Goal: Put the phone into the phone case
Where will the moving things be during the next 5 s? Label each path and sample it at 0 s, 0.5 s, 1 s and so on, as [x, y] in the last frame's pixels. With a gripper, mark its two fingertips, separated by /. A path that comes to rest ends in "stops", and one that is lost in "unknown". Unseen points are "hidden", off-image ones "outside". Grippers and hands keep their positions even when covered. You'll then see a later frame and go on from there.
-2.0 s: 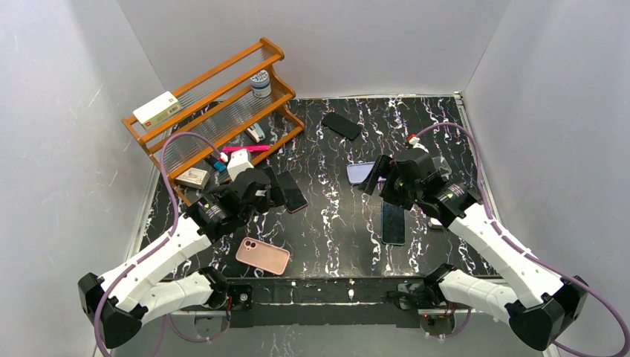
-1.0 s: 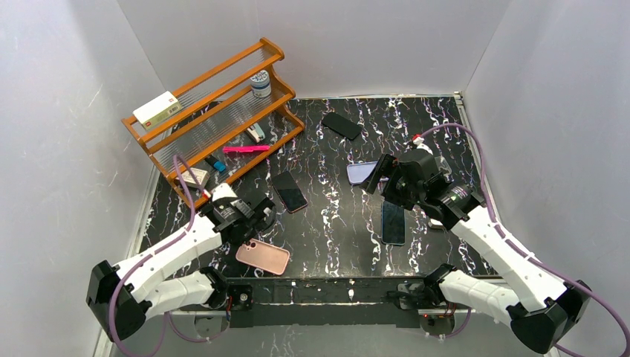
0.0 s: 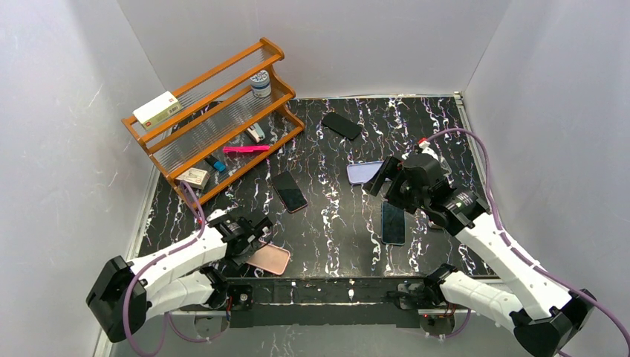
pink phone case: [263, 256] [270, 252] [277, 246] [267, 245] [261, 242] [261, 242] [265, 240] [275, 239] [286, 242] stops
black phone with pink edge: [290, 191] [290, 191] [290, 191] [290, 191] [290, 191] [290, 191] [295, 193] [312, 202] [342, 213] [344, 217] [334, 220]
robot's left gripper: [240, 259]/[250, 249] [243, 258]/[249, 253] [254, 235]/[255, 234] [245, 233]/[246, 232] [238, 230]/[239, 229] [238, 229]/[239, 228] [239, 229]/[240, 229] [256, 227]/[258, 226] [271, 228]/[272, 228] [272, 227]/[276, 226] [271, 212]/[286, 205]
robot's right gripper: [365, 186]/[389, 198] [366, 192]/[389, 205] [351, 193]/[374, 203] [311, 194]/[335, 196] [288, 191]/[311, 186] [280, 198]/[301, 187] [280, 196]/[300, 185] [306, 204]/[325, 196] [333, 215]/[353, 210] [335, 218]/[355, 214] [325, 218]/[345, 218]

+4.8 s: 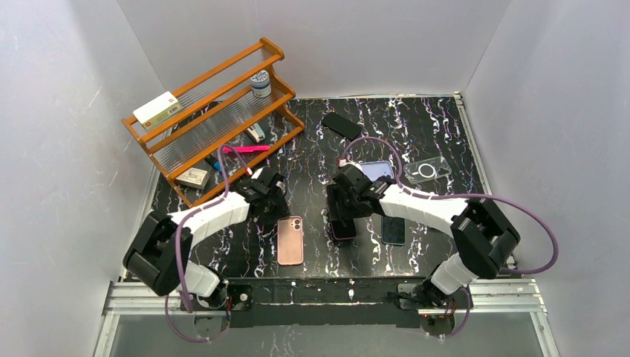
black phone with pink edge: [342, 217] [318, 227] [299, 234] stops
robot's left gripper: [275, 219]/[286, 215] [252, 209]/[277, 195] [248, 214]/[272, 201] [249, 219]/[272, 207] [257, 226]/[276, 214] [262, 231]/[278, 221] [265, 234]/[280, 224] [271, 234]/[281, 227] [276, 240]/[284, 234] [280, 243]/[286, 237] [282, 245]/[287, 240]
robot's right gripper: [330, 217]/[351, 215] [310, 220]/[329, 222] [282, 234]/[301, 238] [278, 234]/[298, 237] [283, 232]/[304, 235] [285, 231]/[306, 233] [284, 232]/[306, 234] [293, 229]/[309, 230] [306, 236]/[319, 238] [304, 239]/[313, 240] [307, 241]/[314, 242]

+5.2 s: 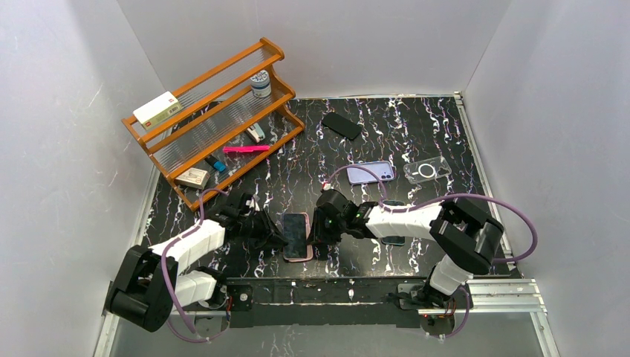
pink phone case: [299, 237] [299, 237] [299, 237] [299, 237] [299, 237] [299, 237] [299, 237] [300, 230] [300, 221] [306, 208] [307, 206]
black phone with pink edge: [295, 236] [298, 236] [299, 237] [299, 237] [299, 237] [299, 237] [299, 237] [300, 230] [300, 221] [306, 208] [307, 206]
robot's left gripper: [283, 245]/[287, 241] [288, 246]/[290, 243] [287, 246]/[292, 242] [282, 237]/[288, 232] [286, 236]/[289, 234] [287, 237]/[289, 235] [287, 237]/[289, 235] [286, 237]/[288, 235] [280, 221]/[296, 209] [287, 193]/[300, 181] [298, 175]/[301, 167]
robot's right gripper: [307, 242]/[312, 243] [306, 242]/[311, 243] [307, 241]/[313, 242] [308, 230]/[316, 232] [305, 232]/[313, 235] [303, 231]/[310, 234] [302, 230]/[308, 234] [302, 232]/[305, 234] [305, 219]/[306, 219] [313, 204]/[313, 204] [315, 202]/[315, 202]

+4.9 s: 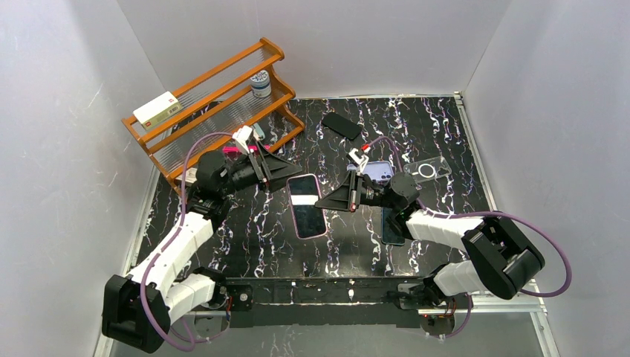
pink phone case: [307, 206] [309, 208] [309, 209] [309, 207] [309, 208] [306, 204] [303, 200] [302, 199] [303, 194] [307, 181] [310, 177]
black phone with pink edge: [307, 206] [309, 208] [309, 209] [309, 207] [309, 208] [306, 204] [303, 200] [302, 199] [303, 194] [307, 181] [310, 177]
robot's left gripper: [298, 176]/[301, 168] [298, 173]/[298, 172] [297, 180]/[300, 172] [297, 180]/[299, 177] [296, 182]/[298, 180] [297, 177]/[298, 175] [297, 177]/[299, 169] [297, 178]/[298, 176] [295, 181]/[298, 175] [295, 190]/[299, 181] [296, 194]/[297, 193]
robot's right gripper: [315, 202]/[315, 203] [317, 204]/[316, 204] [317, 205]/[317, 205] [316, 203]/[316, 203] [316, 204]/[315, 204] [314, 201]/[314, 201] [310, 197]/[310, 197] [310, 195]/[309, 196] [308, 194]/[308, 194] [315, 179]/[315, 179] [318, 178]/[318, 178]

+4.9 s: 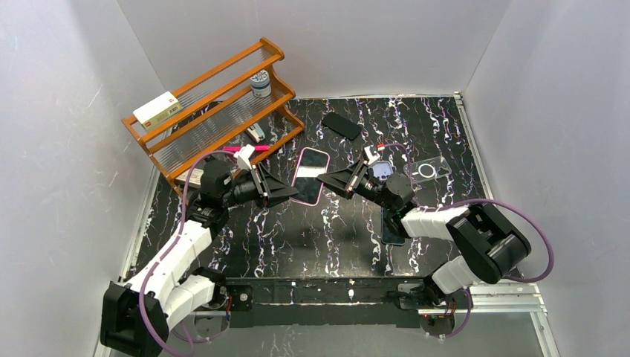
pink phone case: [310, 177] [310, 183] [309, 196] [309, 203] [311, 207] [312, 210] [316, 210] [319, 210] [319, 211] [318, 216] [320, 219]
black phone with pink edge: [310, 177] [310, 183] [309, 196] [309, 203] [311, 207] [312, 210] [316, 210] [319, 210] [319, 211] [318, 216] [320, 219]
robot's left gripper: [296, 194]/[298, 191] [294, 198]/[296, 196] [291, 193]/[299, 185] [295, 185]/[300, 181] [304, 188]/[307, 185] [304, 195]/[307, 193] [310, 187]/[315, 183] [310, 188]/[316, 184] [287, 185]/[308, 182] [265, 194]/[291, 196] [270, 199]/[293, 200]
robot's right gripper: [318, 176]/[318, 176] [319, 183]/[319, 183] [318, 194]/[318, 194] [317, 200]/[317, 200] [319, 206]/[319, 206] [321, 213]/[321, 213] [324, 207]/[324, 207] [327, 208]/[327, 208] [328, 208]/[328, 208] [325, 215]/[326, 215] [331, 208]/[337, 211]

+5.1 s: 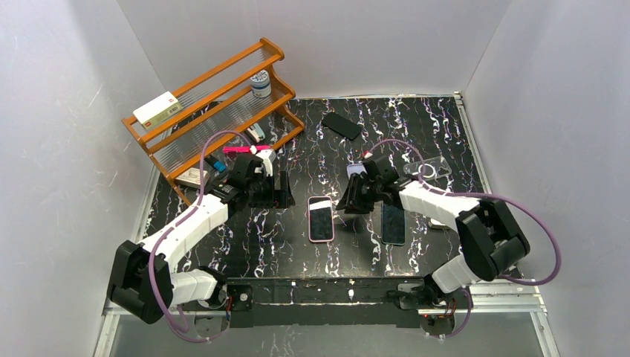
lavender phone case: [370, 173] [370, 173] [370, 173] [370, 173] [370, 173] [370, 173] [370, 173] [365, 176] [352, 202] [359, 219] [361, 221]
robot's left gripper: [271, 202]/[294, 202] [264, 202]/[291, 205] [262, 200]/[289, 203] [258, 195]/[286, 197] stops
robot's right gripper: [337, 207]/[345, 210] [367, 206]/[391, 214] [366, 177]/[385, 189] [375, 169]/[381, 178] [375, 171]/[379, 180] [373, 176]/[376, 184] [373, 181]/[375, 186] [373, 184]/[373, 184] [362, 207]/[362, 207] [373, 219]/[373, 219] [366, 214]/[388, 217]

